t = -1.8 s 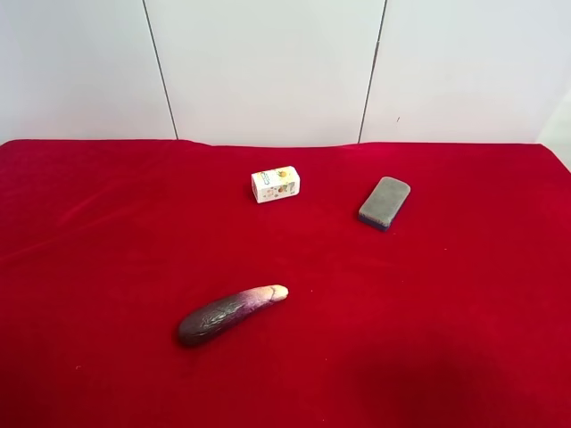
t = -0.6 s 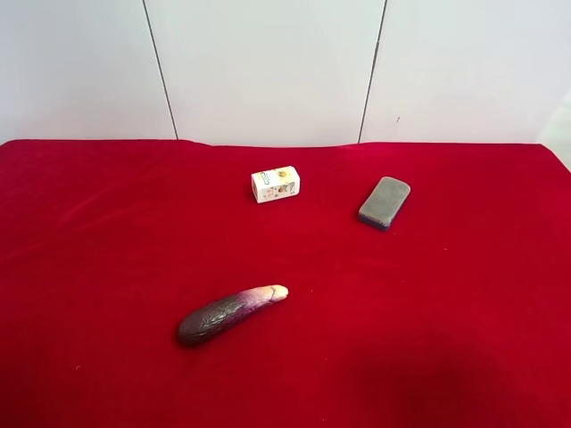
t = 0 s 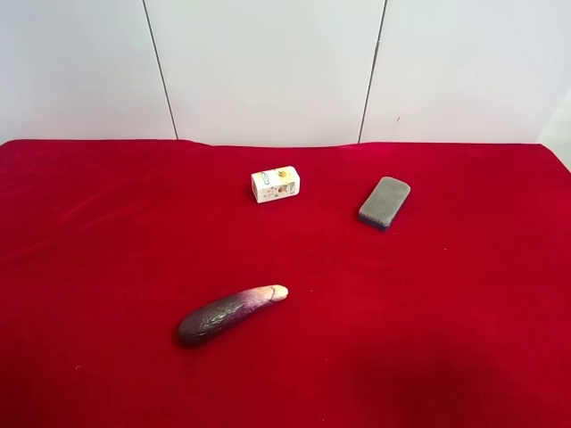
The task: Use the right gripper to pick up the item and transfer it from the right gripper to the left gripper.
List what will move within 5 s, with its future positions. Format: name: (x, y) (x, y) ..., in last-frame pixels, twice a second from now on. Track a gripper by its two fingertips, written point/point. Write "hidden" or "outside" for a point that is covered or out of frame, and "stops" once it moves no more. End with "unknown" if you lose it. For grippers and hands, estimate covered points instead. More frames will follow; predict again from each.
right gripper: outside outside (460, 181)/(546, 195) (383, 170)/(454, 194) (372, 179)/(439, 206) (363, 190)/(427, 219) (351, 205)/(410, 230) (352, 211)/(410, 235) (354, 215)/(411, 238) (356, 217)/(411, 240) (368, 220)/(402, 231)

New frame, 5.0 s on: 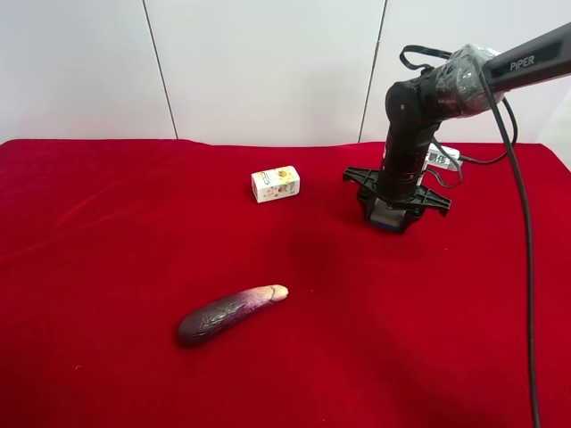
gray and blue board eraser: (391, 207) (391, 192) (384, 169) (330, 128) (205, 104) (191, 133) (205, 157) (206, 152) (195, 149) (175, 155) (159, 157)
right gripper: (368, 220)/(402, 231) (368, 208)/(403, 219) (361, 188)/(397, 199) (314, 151)/(347, 160) (205, 126)/(214, 145) (199, 152)/(200, 171) (216, 171)/(215, 191) (217, 167)/(215, 186) (206, 164)/(204, 184) (189, 171)/(185, 192) (175, 173)/(170, 194)

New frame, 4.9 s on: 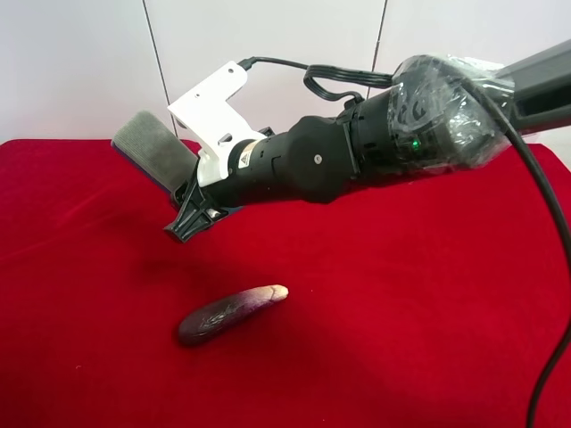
gray and blue board eraser: (160, 160) (159, 147) (158, 139) (160, 139) (157, 140) (121, 144) (124, 141) (122, 137) (120, 134) (121, 135) (122, 139)
right gripper: (176, 176)/(171, 197) (172, 165)/(167, 186) (169, 158)/(164, 179) (169, 158)/(163, 179) (166, 158)/(158, 180) (133, 165)/(121, 188) (133, 164)/(121, 187) (132, 160)/(120, 184) (131, 158)/(119, 182) (138, 153)/(110, 180) (150, 149)/(96, 180)
left gripper: outside outside (76, 141)/(65, 134) (125, 133)/(106, 130) (170, 127)/(143, 126) (169, 128)/(143, 127) (152, 131)/(143, 128) stops

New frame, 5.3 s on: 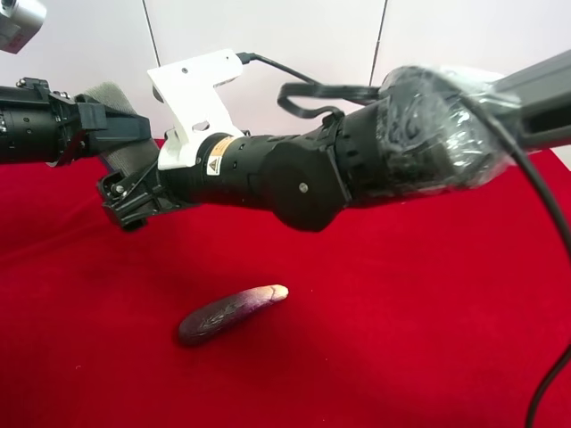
right gripper: (153, 153)/(99, 185) (176, 135)/(101, 160) (350, 134)/(281, 202) outside outside outside outside outside outside outside outside
left gripper: (150, 128)/(140, 126) (147, 130)/(138, 127) (147, 130)/(138, 128) (147, 131)/(138, 129) (147, 132)/(138, 130) (147, 134)/(138, 132) (148, 138)/(139, 135) (148, 140)/(139, 136) (148, 140)/(139, 137) (146, 138)/(137, 134) (145, 131)/(137, 126)

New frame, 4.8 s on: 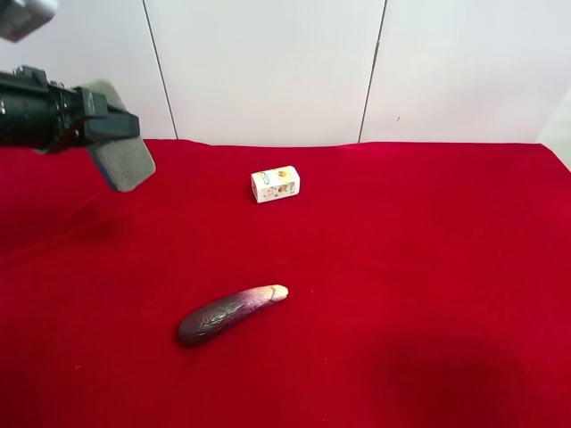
gray and blue board eraser: (117, 136) (129, 140) (163, 166) (199, 196) (206, 211) (206, 213) (208, 216) (205, 214) (201, 210) stops
left gripper: (139, 127)/(131, 123) (154, 137)/(145, 130) (187, 165)/(177, 157) (220, 198)/(210, 188) (240, 206)/(204, 191) (245, 208)/(199, 190) (237, 193)/(189, 176) (196, 184)/(142, 167) (153, 180)/(95, 162) outside outside

